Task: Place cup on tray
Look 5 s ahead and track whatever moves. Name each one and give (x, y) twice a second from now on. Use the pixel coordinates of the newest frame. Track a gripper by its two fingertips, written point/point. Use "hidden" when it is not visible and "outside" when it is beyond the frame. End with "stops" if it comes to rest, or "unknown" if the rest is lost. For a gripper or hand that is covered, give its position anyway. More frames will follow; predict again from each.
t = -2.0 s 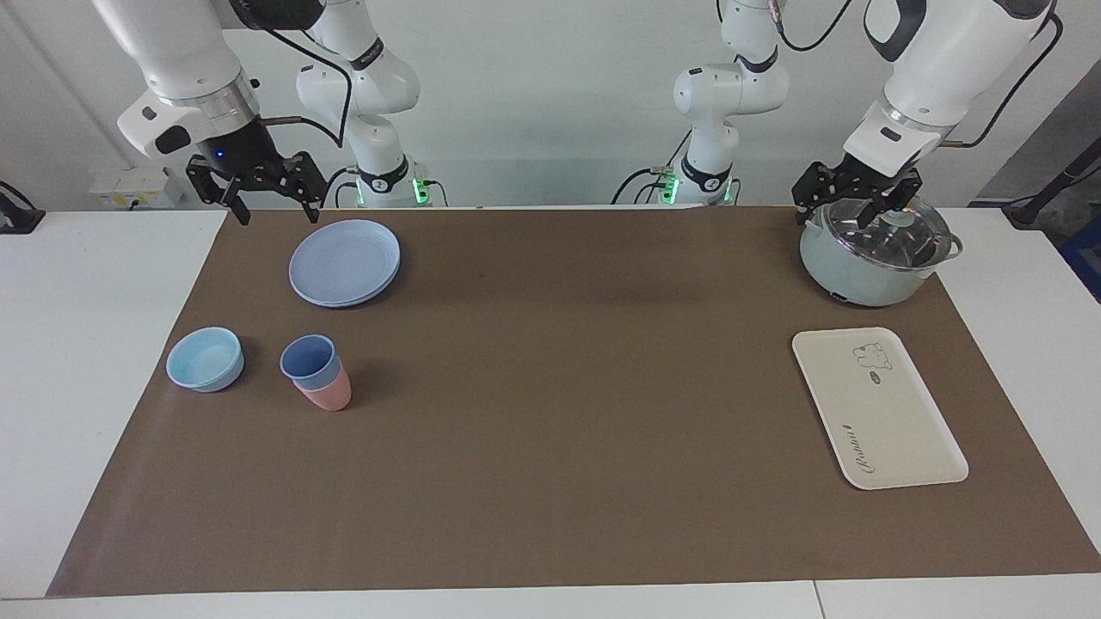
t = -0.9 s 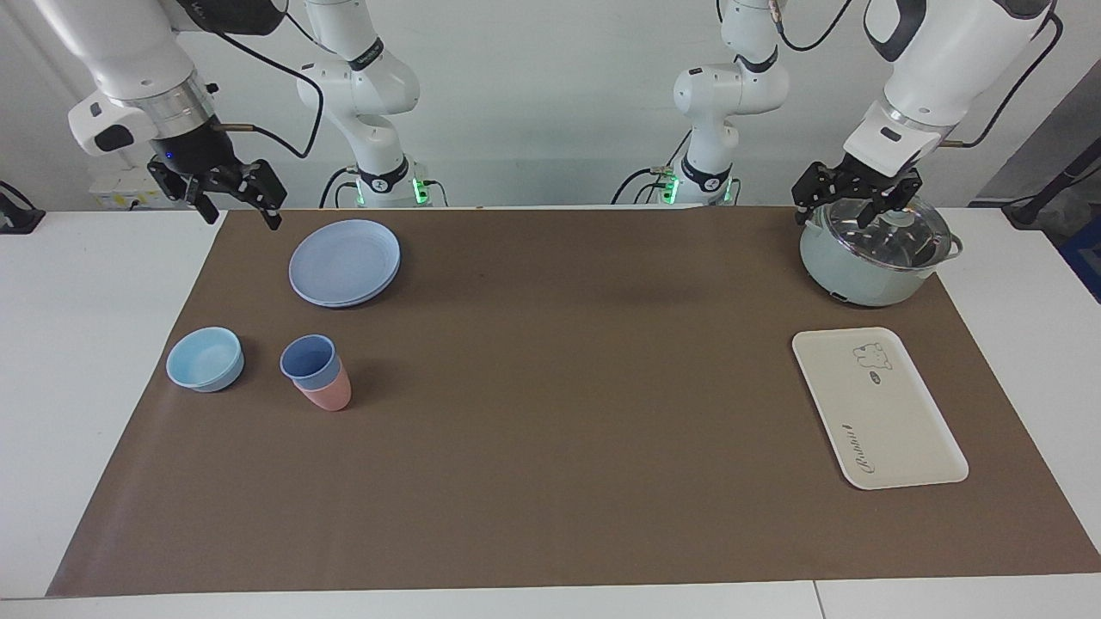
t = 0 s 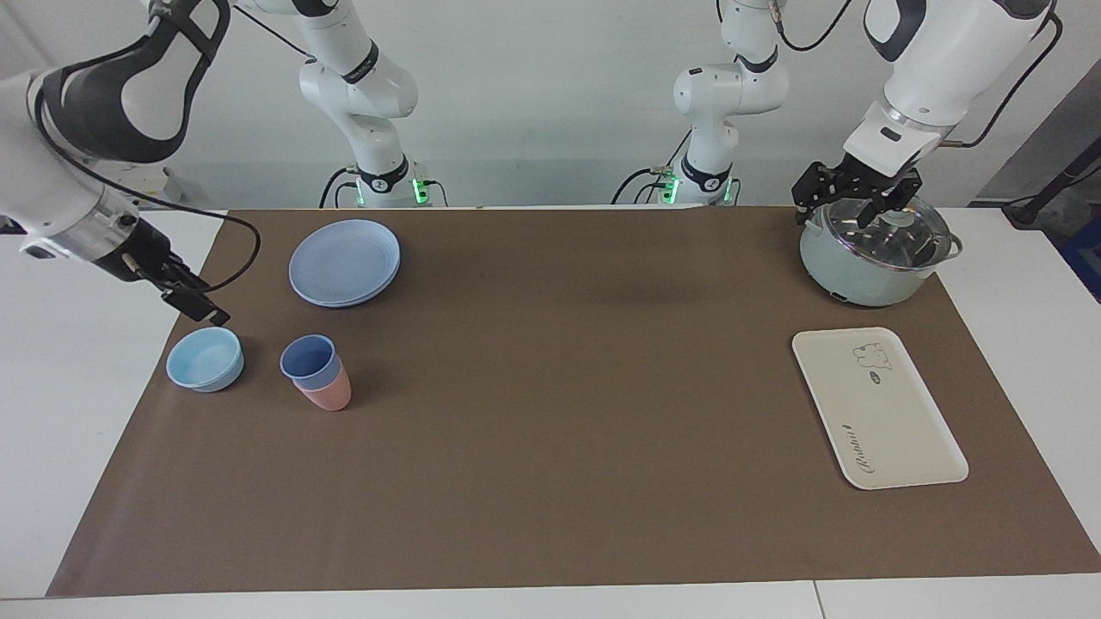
blue cup: (315, 368) (315, 368) (315, 368) (315, 368) (315, 368) (315, 368) (325, 363) (332, 358) (384, 332) (471, 297) (505, 280)
pink cup: (322, 380) (322, 380) (322, 380) (322, 380) (322, 380) (322, 380) (329, 378) (335, 375) (384, 351) (465, 314) (500, 297)
robot's left gripper: (803, 220)/(860, 223) (803, 220)/(860, 223) (803, 220)/(860, 223) (803, 220)/(860, 223) (803, 220)/(860, 223) (806, 225)/(865, 228) (807, 225)/(865, 228) (798, 238)/(852, 236) (748, 248)/(789, 244) (604, 245)/(645, 242) (540, 254)/(583, 249)
robot's right gripper: (204, 292)/(223, 320) (211, 350)/(223, 385) (250, 377)/(258, 414) (287, 383)/(290, 421) (312, 380)/(315, 418) (327, 372)/(328, 411) (339, 366)/(339, 404) (347, 367)/(347, 401) (392, 344)/(394, 380) (468, 310)/(473, 348) (500, 293)/(506, 331)

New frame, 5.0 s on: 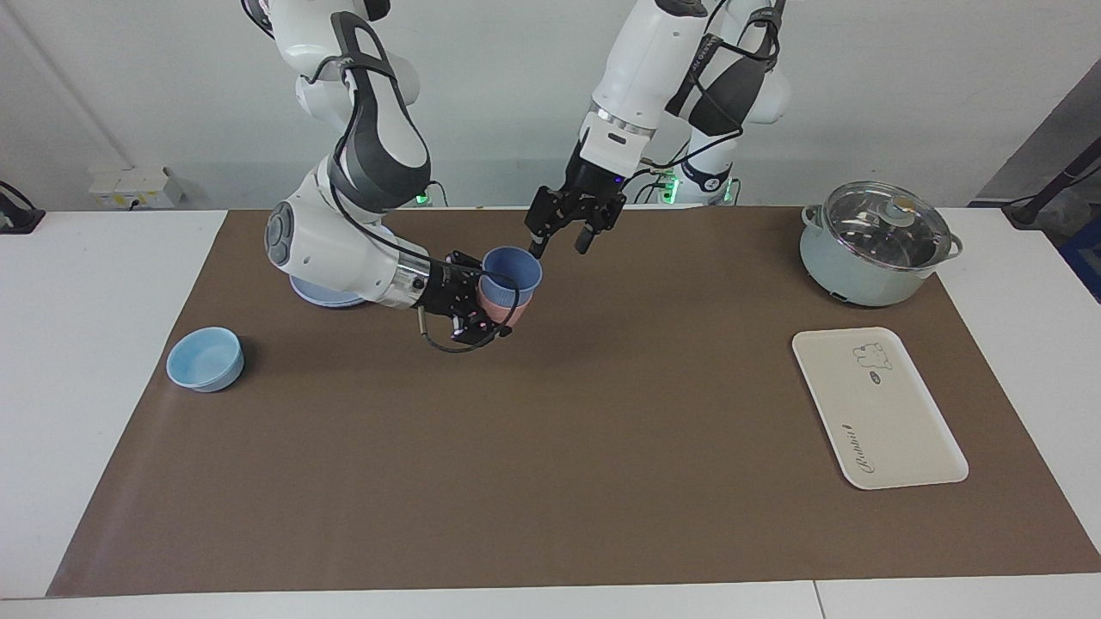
blue cup: (507, 279) (528, 285) (527, 279) (548, 269) (637, 255) (793, 296) (862, 342) (856, 359) stops
pink cup: (502, 296) (521, 301) (519, 302) (516, 305) (479, 323) (395, 348) (354, 370) (346, 373) (346, 370) (339, 372) (332, 373)
robot's left gripper: (536, 255)/(579, 251) (523, 284)/(547, 280) (542, 287)/(544, 286) (558, 268)/(560, 268) (654, 246)/(656, 245) (816, 291)/(818, 290) (884, 339)/(886, 338) (876, 358)/(878, 357) (863, 356)/(897, 350) (804, 301)/(858, 304) (748, 276)/(801, 278)
robot's right gripper: (501, 293)/(507, 331) (518, 295)/(524, 333) (515, 299)/(519, 337) (516, 298)/(520, 336) (481, 317)/(478, 357) (408, 342)/(399, 381) (372, 361)/(363, 398) (361, 366)/(351, 401) (365, 364)/(357, 397) (352, 358)/(341, 398) (334, 355)/(325, 393)

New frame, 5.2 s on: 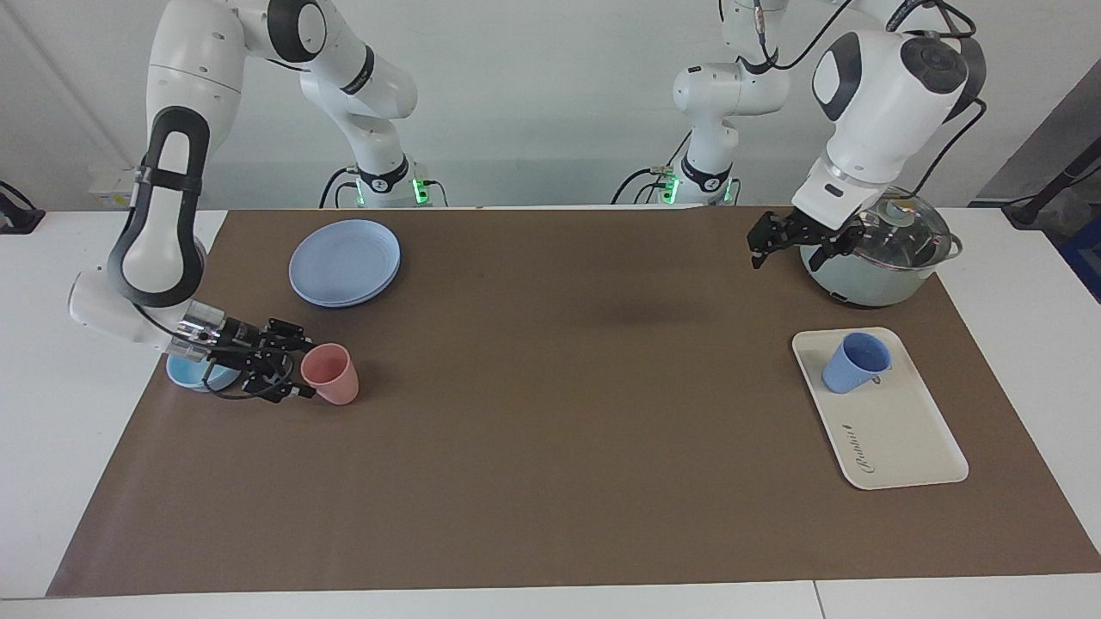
robot's left gripper: (758, 264)/(812, 266) (781, 227)/(838, 230) (797, 224)/(853, 226) (795, 225)/(851, 227) (795, 225)/(851, 227) (795, 225)/(851, 227) (800, 225)/(856, 227) (811, 230)/(869, 230) stops
robot's right gripper: (323, 355)/(315, 393) (302, 344)/(306, 378) (304, 323)/(339, 345) (326, 303)/(379, 311) (281, 264)/(340, 269) (247, 243)/(309, 249) (242, 216)/(307, 221) (249, 216)/(313, 220) (250, 216)/(315, 219) (249, 216)/(314, 219) (239, 214)/(303, 219)

